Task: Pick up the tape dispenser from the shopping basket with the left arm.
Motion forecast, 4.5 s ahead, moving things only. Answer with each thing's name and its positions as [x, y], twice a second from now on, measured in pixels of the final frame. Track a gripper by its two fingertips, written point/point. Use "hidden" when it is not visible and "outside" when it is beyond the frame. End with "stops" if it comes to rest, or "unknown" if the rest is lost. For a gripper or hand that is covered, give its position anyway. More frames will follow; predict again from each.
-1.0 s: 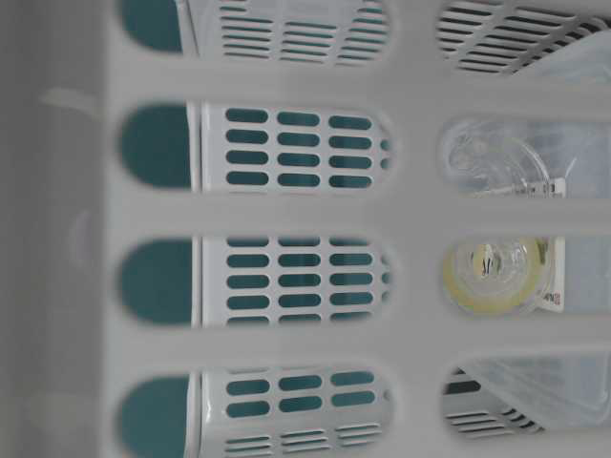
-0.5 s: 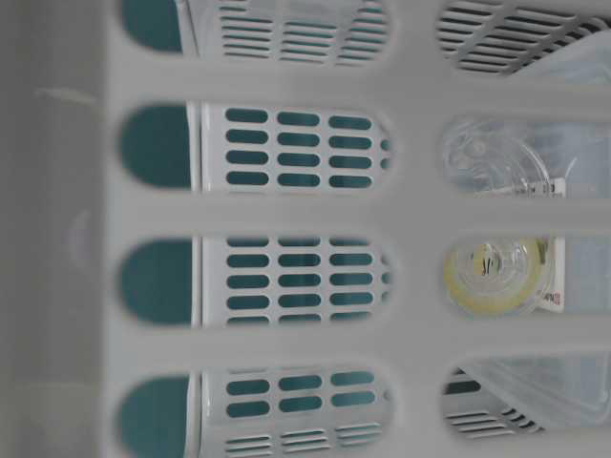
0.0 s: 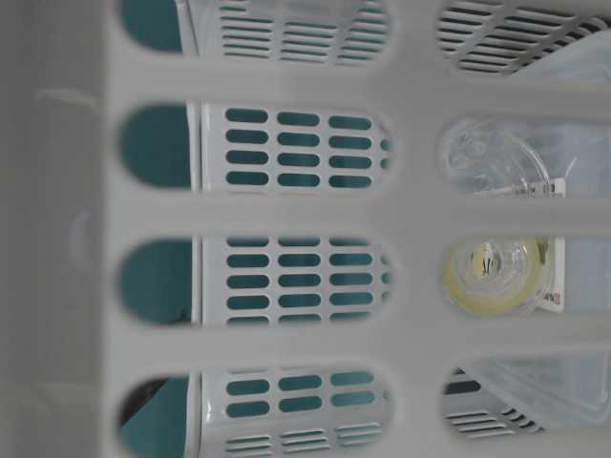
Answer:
clear tape dispenser with yellow tape: [498, 223] [498, 223] [342, 219] [183, 214] hidden [160, 205] [175, 211] [190, 217] [194, 219] [195, 220]
black robot gripper: [183, 313]/[191, 330] [324, 278]/[347, 306] [236, 260]/[247, 279] [144, 242]/[143, 251] [77, 231]/[71, 237] [118, 228]/[112, 234] [177, 236]/[171, 241] [191, 242]/[186, 247] stops

